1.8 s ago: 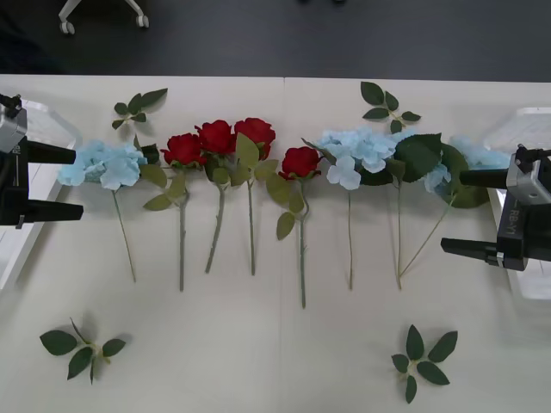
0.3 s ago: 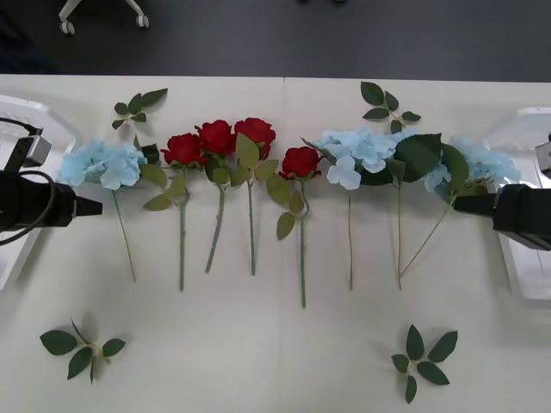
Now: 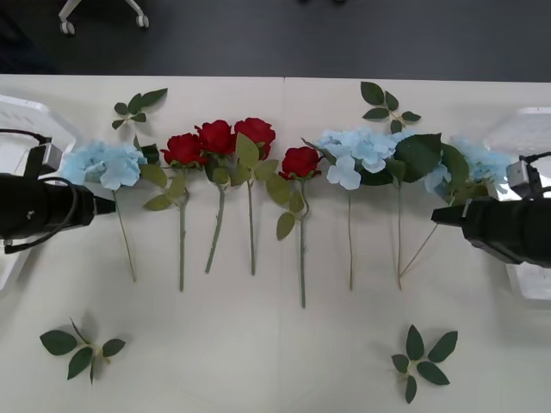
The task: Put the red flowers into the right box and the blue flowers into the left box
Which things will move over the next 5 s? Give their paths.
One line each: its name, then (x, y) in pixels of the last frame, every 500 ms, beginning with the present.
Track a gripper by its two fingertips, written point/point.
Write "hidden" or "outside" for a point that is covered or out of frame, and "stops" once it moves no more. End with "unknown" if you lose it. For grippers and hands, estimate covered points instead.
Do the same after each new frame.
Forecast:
blue hydrangea: (108, 182) (108, 182) (108, 182) (108, 182) (111, 183) (118, 180) (90, 170) (17, 129) hidden (3, 165) (3, 162)
blue hydrangea: (462, 186) (462, 186) (462, 186) (462, 186) (465, 188) (466, 190) (466, 182) (507, 154) (513, 145) (481, 150) (394, 139)
robot's left gripper: (113, 207)/(70, 217) (129, 202)/(86, 214) (141, 195)/(101, 208) (148, 205)/(107, 216) (137, 218)/(115, 224) (131, 221)/(130, 221) (98, 213)/(98, 213) outside outside outside outside
robot's right gripper: (435, 217)/(471, 241) (421, 223)/(462, 244) (433, 220)/(473, 241) (417, 220)/(455, 241) (432, 221)/(444, 228) (436, 230)/(436, 230) (441, 223)/(442, 223) (497, 207)/(498, 207) (527, 208)/(527, 208) (466, 213)/(466, 213) (380, 202)/(380, 202)

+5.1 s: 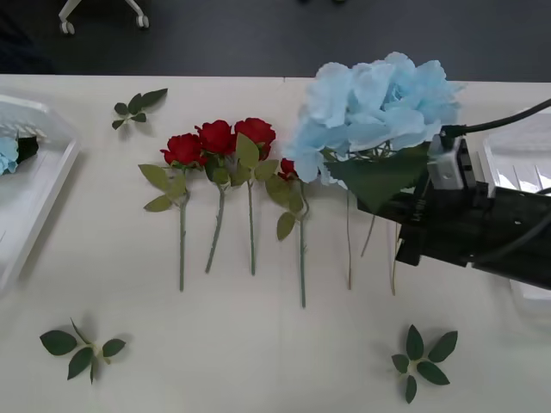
blue hydrangea: (375, 136) (224, 124) (157, 103) (90, 83) (81, 90) (72, 97) (69, 98) (65, 79) (47, 59) hidden hidden
robot's left gripper: outside (73, 178)/(45, 173) (96, 222)/(89, 188) (108, 245)/(118, 200) (106, 241)/(121, 192) (129, 250)/(147, 200) (155, 226)/(159, 214) (160, 223)/(160, 222) (143, 218)/(143, 218) (73, 239)/(73, 239) outside
robot's right gripper: (358, 195)/(358, 195) (228, 179)/(229, 179) (166, 149)/(166, 149) (101, 157)/(102, 157) (89, 174)/(89, 173) (89, 174)/(89, 173) (89, 174)/(89, 173) (79, 188)/(101, 159) (81, 211)/(127, 154) (149, 159)/(195, 121) (302, 176)/(333, 139)

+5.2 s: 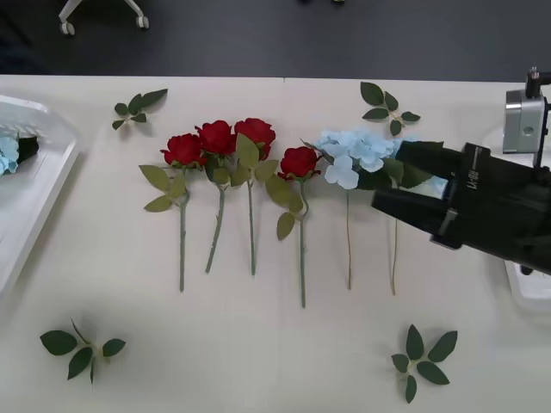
blue hydrangea: (401, 185) (401, 185) (401, 185) (401, 185) (401, 185) (401, 185) (401, 185) (401, 185) (402, 183) (405, 180) (435, 153)
robot's left gripper: outside outside outside outside outside (3, 183)/outside (88, 171)/(47, 186) (160, 174)/(114, 188) (201, 167)/(157, 178) (210, 176)/(169, 187) (203, 183)/(178, 188)
robot's right gripper: (371, 186)/(394, 147) (437, 210)/(447, 189) (419, 209)/(447, 218) (354, 223)/(395, 236) (350, 223)/(393, 238) (359, 219)/(403, 229) (363, 221)/(407, 231) (373, 227)/(409, 234) (393, 228)/(393, 228) (401, 222)/(401, 222) (429, 207)/(429, 207)

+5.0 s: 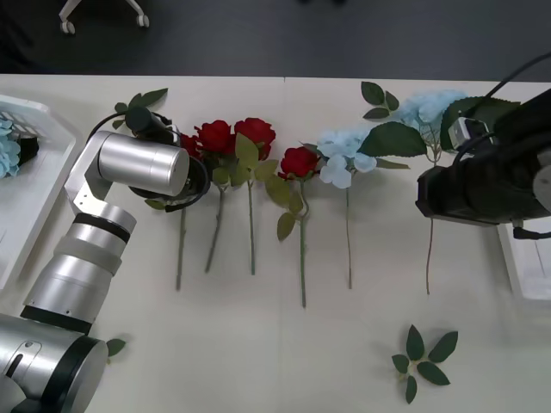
blue hydrangea: (435, 153) (436, 151) (454, 157) (472, 162) (457, 193) (443, 212) (442, 222) (440, 227) stops
red rose: (176, 189) (181, 187) (172, 172) (164, 158) (171, 136) (178, 111) (175, 91) (181, 79) (218, 87) (224, 88) (224, 88)
robot's left gripper: (203, 183)/(178, 188) (193, 184)/(192, 184) (176, 157)/(175, 157) (171, 167)/(171, 167) (177, 157)/(177, 156) (185, 138)/(185, 137) (184, 128)/(184, 128) (206, 121)/(206, 121) (242, 127)/(242, 127) stops
robot's right gripper: (429, 207)/(429, 207) (433, 217)/(433, 217) (441, 222)/(441, 222) (468, 216)/(468, 216) (451, 259)/(452, 259) (447, 258)/(447, 258) (436, 267)/(453, 267) (417, 261)/(459, 262) (408, 225)/(447, 214) (341, 296)/(370, 261) (271, 250)/(302, 217)

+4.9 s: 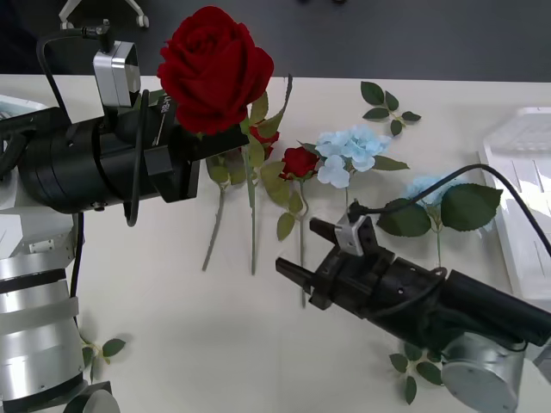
red rose: (224, 88) (224, 88) (224, 88) (224, 88) (259, 87) (317, 87) (375, 86) (479, 61) hidden hidden hidden
robot's left gripper: (244, 128)/(244, 128) (244, 128)/(244, 128) (244, 128)/(244, 128) (244, 128)/(244, 128) (244, 131)/(244, 126) (245, 157)/(244, 104) (245, 159)/(244, 106) (227, 169)/(202, 127) (203, 174)/(164, 155) (199, 175)/(151, 174) (208, 176)/(159, 175)
robot's right gripper: (278, 259)/(307, 225) (262, 224)/(295, 190) (236, 190)/(271, 156) (234, 180)/(255, 160) (245, 170)/(245, 170) (251, 169)/(252, 168) (342, 195)/(342, 194) (442, 167)/(443, 167) outside outside outside

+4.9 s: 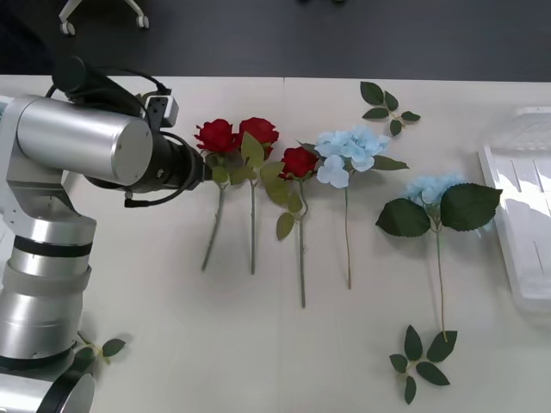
red rose: (220, 174) (220, 174) (220, 174) (220, 174) (220, 174) (221, 169) (210, 141) (190, 103) (181, 81) (184, 70) (196, 72)
robot's left gripper: (207, 174)/(158, 173) (215, 182)/(169, 179) (238, 196)/(194, 191) (242, 206)/(200, 199) (238, 208)/(208, 205) (229, 207)/(229, 207) (218, 174)/(218, 174) (202, 152)/(202, 152) (195, 141)/(195, 141) (207, 149)/(207, 149) (232, 166)/(232, 165)
robot's right gripper: outside outside outside outside outside outside (455, 202)/(486, 194) (365, 252)/(391, 230) (321, 267)/(360, 235) (311, 254)/(349, 227) (251, 260)/(291, 223)

